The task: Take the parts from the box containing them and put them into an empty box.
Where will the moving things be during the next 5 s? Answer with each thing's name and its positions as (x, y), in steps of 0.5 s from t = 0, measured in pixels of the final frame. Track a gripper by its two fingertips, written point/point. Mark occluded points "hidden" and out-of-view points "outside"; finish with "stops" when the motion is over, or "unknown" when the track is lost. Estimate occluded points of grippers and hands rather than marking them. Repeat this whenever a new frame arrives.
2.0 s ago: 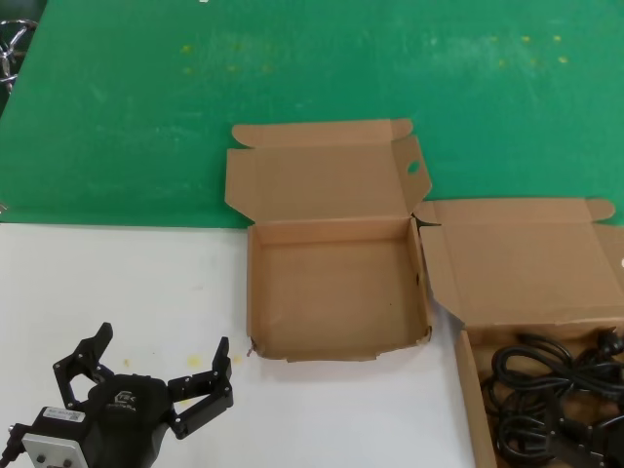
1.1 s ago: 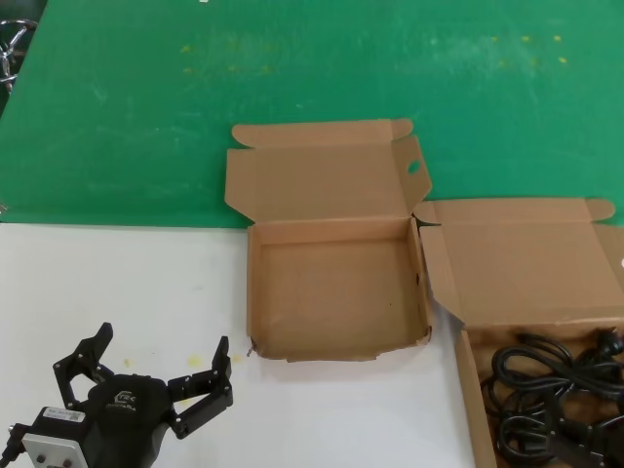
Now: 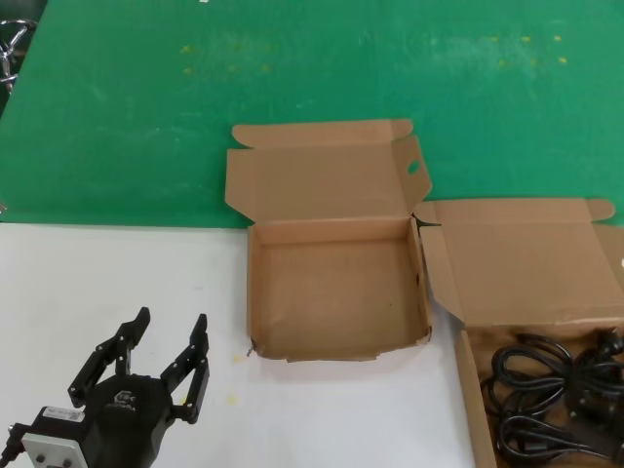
left gripper: (145, 308)/(203, 315) (166, 308)/(183, 310) (173, 310)/(179, 311) stops
right gripper: (565, 376)/(622, 351) (571, 371)/(622, 329) (561, 398)/(622, 312) (552, 369)/(610, 276) (542, 339)/(596, 240) (533, 310)/(582, 204) (537, 395)/(554, 303) (563, 431)/(566, 344) (575, 431)/(579, 346) (570, 429)/(574, 345) (567, 428)/(571, 342)

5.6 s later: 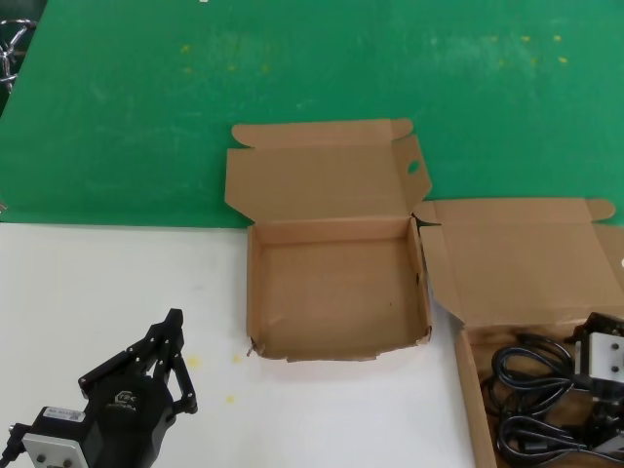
bundled black power cord: (562, 372) (562, 373) (562, 373) (562, 356) (542, 304) (461, 229) (388, 197) (356, 215) (357, 230) (336, 251) (333, 253)
right gripper: (563, 427)/(566, 339) (562, 404)/(565, 355) (564, 382)/(566, 366) (566, 365)/(568, 349) (543, 311)/(545, 296) (462, 237)/(463, 222) (388, 205)/(388, 191) (355, 223)/(355, 209) (355, 241)/(355, 220) (345, 251)/(347, 200) (334, 250)/(351, 162)

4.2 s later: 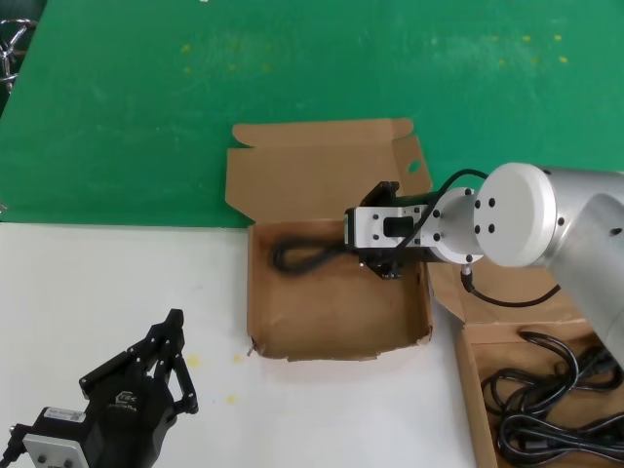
left gripper: (173, 310)/(179, 311) (173, 310)/(179, 311) (173, 310)/(179, 311) (165, 309)/(187, 312) (148, 310)/(198, 316) (118, 317)/(212, 328) (98, 328)/(213, 339) (90, 331)/(209, 344) (84, 334)/(204, 346) stops
right gripper: (356, 248)/(356, 217) (338, 254)/(341, 188) (331, 248)/(358, 145) (328, 251)/(366, 142) (329, 258)/(382, 151) (341, 270)/(417, 180) (382, 289)/(475, 219) (440, 318)/(544, 273) (510, 366)/(611, 333) (531, 380)/(622, 350) (537, 384)/(622, 355)

